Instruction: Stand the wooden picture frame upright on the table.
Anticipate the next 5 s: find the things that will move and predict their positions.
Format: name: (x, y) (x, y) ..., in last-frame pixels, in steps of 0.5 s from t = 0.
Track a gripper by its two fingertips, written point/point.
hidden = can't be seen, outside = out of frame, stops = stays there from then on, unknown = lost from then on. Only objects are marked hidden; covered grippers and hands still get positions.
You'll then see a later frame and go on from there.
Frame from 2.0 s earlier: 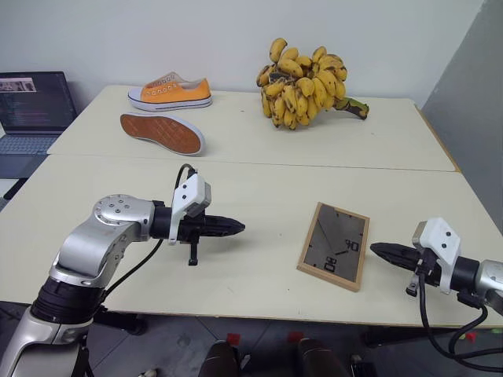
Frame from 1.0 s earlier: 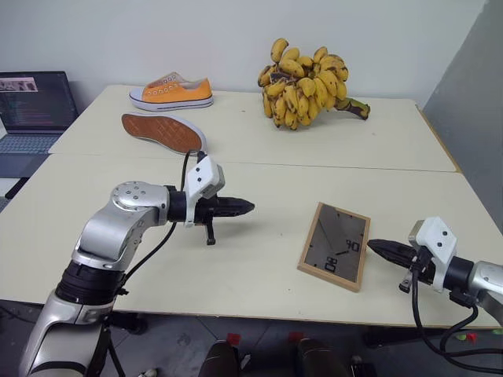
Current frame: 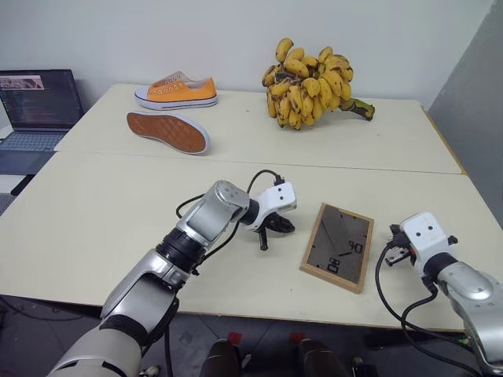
wooden picture frame: (335, 247) (335, 245) (336, 243) (338, 243) (330, 237) (304, 222) (290, 219) stops
left gripper: (295, 230)/(294, 228) (309, 230)/(308, 228) (302, 226)/(301, 224) (296, 224)/(295, 221) (301, 223)/(300, 221) (276, 212)/(275, 210) (258, 204)/(257, 202) (250, 210)/(249, 210) (255, 226)/(253, 229) (267, 226)/(260, 232) (266, 225)/(259, 231)
right gripper: (389, 242)/(391, 240) (368, 236)/(370, 234) (355, 221)/(357, 219) (366, 219)/(368, 216) (351, 235)/(353, 232) (324, 219)/(327, 216) (324, 220)/(326, 217) (340, 225)/(343, 223) (348, 231)/(351, 229) (346, 230)/(348, 228) (327, 225)/(329, 223)

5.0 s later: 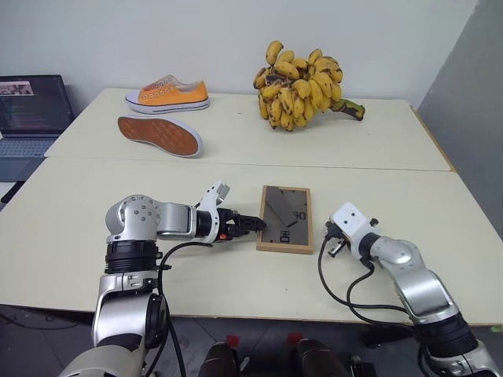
wooden picture frame: (287, 218) (277, 218) (266, 211) (267, 208) (275, 200) (285, 171) (296, 143) (300, 124) (294, 125) (306, 119) (315, 115)
left gripper: (266, 225)/(259, 231) (269, 221)/(262, 229) (270, 217)/(265, 225) (270, 213)/(267, 219) (271, 204)/(269, 207) (279, 181)/(276, 184) (286, 159)/(283, 161) (290, 143)/(286, 145) (288, 142)/(284, 145) (296, 138)/(291, 140) (303, 136)/(299, 138)
right gripper: (327, 225)/(329, 223) (304, 225)/(307, 222) (292, 221)/(294, 219) (295, 221)/(297, 219) (298, 212)/(302, 209) (300, 175)/(310, 168) (301, 138)/(319, 127) (300, 113)/(321, 100) (291, 106)/(317, 93) (301, 111)/(325, 100) (309, 109)/(331, 98)

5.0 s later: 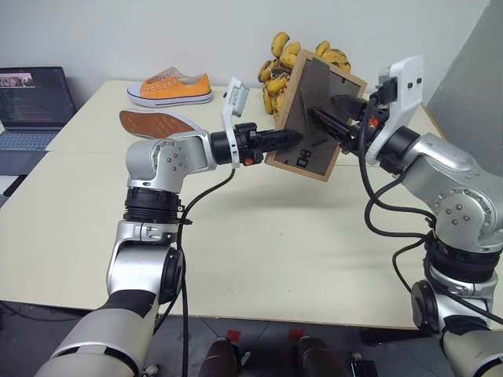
wooden picture frame: (315, 115) (312, 114) (309, 112) (304, 115) (297, 123) (293, 163) (294, 161) (296, 161) (297, 159) (280, 163) (263, 166)
left gripper: (303, 136)/(299, 138) (301, 134)/(297, 136) (298, 131)/(294, 133) (294, 133)/(290, 135) (286, 139)/(283, 141) (282, 172)/(280, 174) (283, 170)/(281, 173) (284, 170)/(281, 172) (285, 169)/(282, 171) (259, 181)/(252, 175) (233, 193)/(222, 178)
right gripper: (309, 109)/(331, 98) (311, 111)/(335, 100) (305, 115)/(331, 104) (326, 135)/(356, 114) (365, 167)/(396, 133) (339, 163)/(356, 134) (316, 170)/(327, 145) (319, 160)/(325, 142) (321, 152)/(323, 140) (303, 159)/(305, 146) (286, 167)/(288, 152)

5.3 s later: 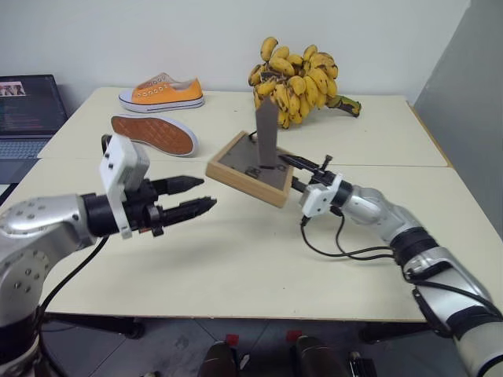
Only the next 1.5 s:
wooden picture frame: (253, 168) (255, 181) (258, 186) (259, 185)
left gripper: (217, 200)/(204, 181) (198, 213)/(182, 194) (201, 205)/(184, 186) (216, 195)/(201, 177)
right gripper: (275, 172)/(277, 156) (261, 206)/(269, 195) (257, 213)/(270, 200) (293, 225)/(304, 206)

